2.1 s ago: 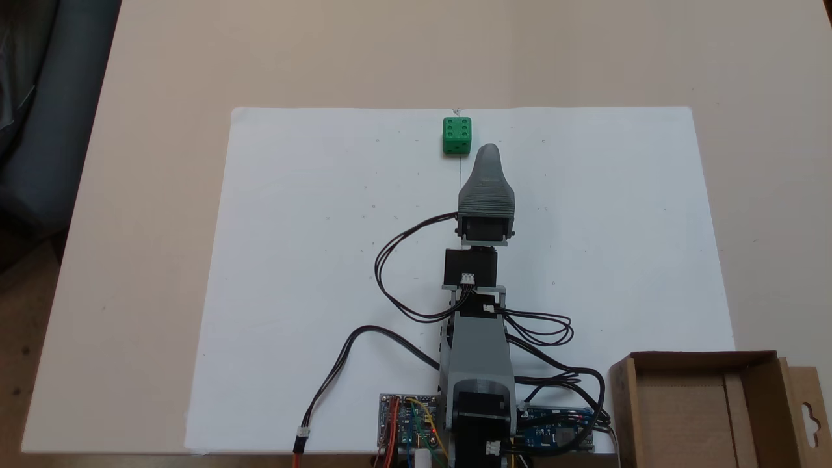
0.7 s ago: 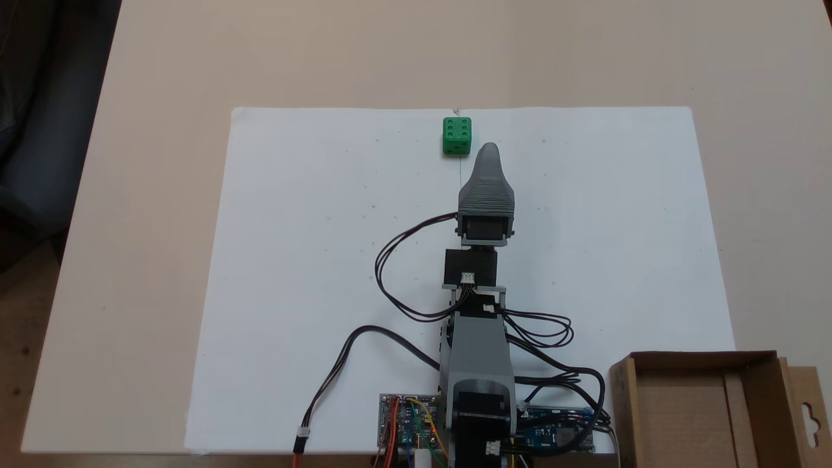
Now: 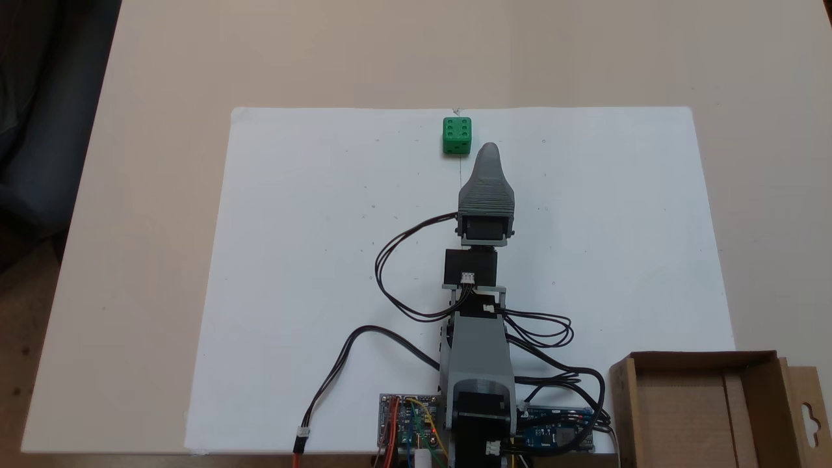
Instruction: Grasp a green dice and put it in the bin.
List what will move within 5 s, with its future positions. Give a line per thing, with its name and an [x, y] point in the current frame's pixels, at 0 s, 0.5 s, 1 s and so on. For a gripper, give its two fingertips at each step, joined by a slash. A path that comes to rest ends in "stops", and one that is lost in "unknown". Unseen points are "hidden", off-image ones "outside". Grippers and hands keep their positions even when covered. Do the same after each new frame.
gripper: [491, 158]/[487, 149] [490, 125]/[485, 131] [508, 8]/[501, 37] outside [495, 9]/[490, 67] [496, 8]/[491, 63] outside/[469, 52] [469, 2]/[460, 53] [459, 3]/[452, 53] [457, 24]/[450, 70] [455, 40]/[448, 82]

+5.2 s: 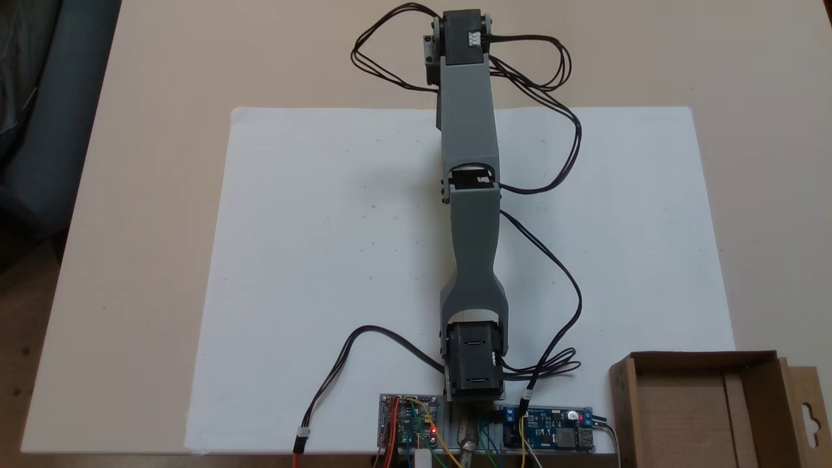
gripper: [454, 45]/[448, 86] [451, 44]/[448, 87] [456, 58]/[453, 98] [461, 59]/[453, 99] [457, 73]/[449, 110] [453, 76]/[446, 112] [452, 70]/[445, 106] [452, 77]/[445, 112] [452, 80]/[446, 113] [455, 86]/[450, 110] [462, 90]/[458, 109]

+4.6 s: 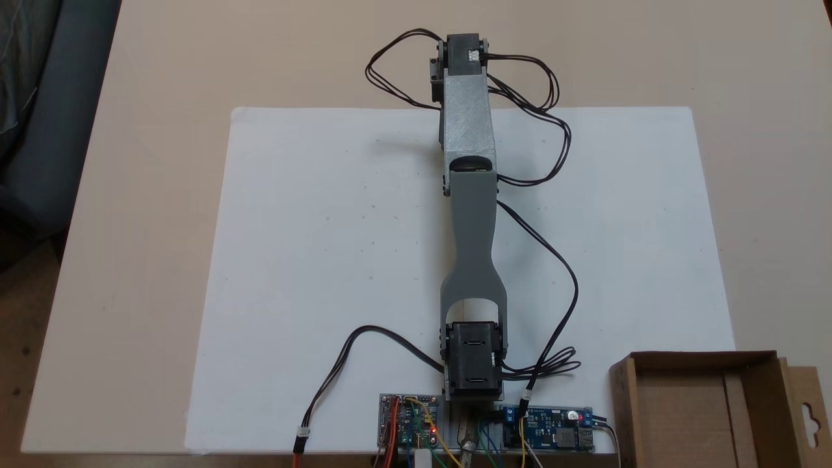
gripper: [455, 90]/[451, 110] [463, 88]/[458, 107] [505, 56]/[497, 80] [662, 94]/[640, 115] [806, 238]/[773, 251] outside/[819, 374] [825, 406]/[791, 412] outside/[782, 407] outside/[781, 291] [637, 50]/[609, 100] [491, 63]/[486, 110]

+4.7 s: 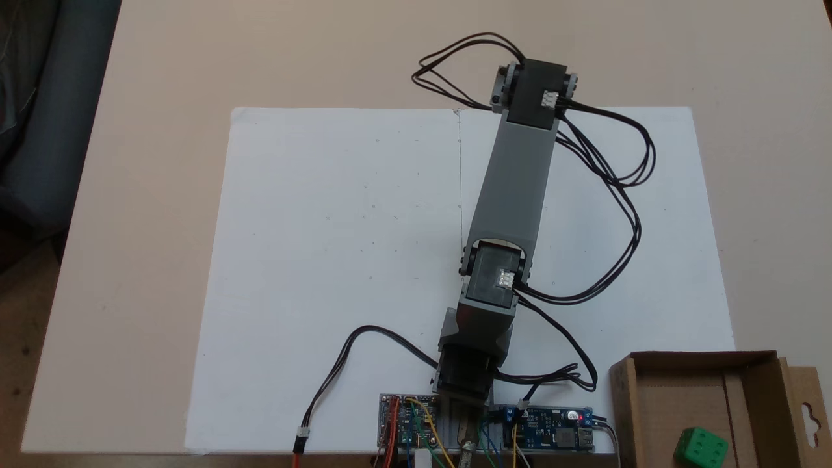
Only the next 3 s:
gripper: [549, 27]/[535, 80] [482, 46]/[478, 94] [476, 56]/[472, 100] [474, 102]/[471, 139] [472, 141]/[468, 166] [482, 154]/[477, 148] [484, 163]/[478, 151]

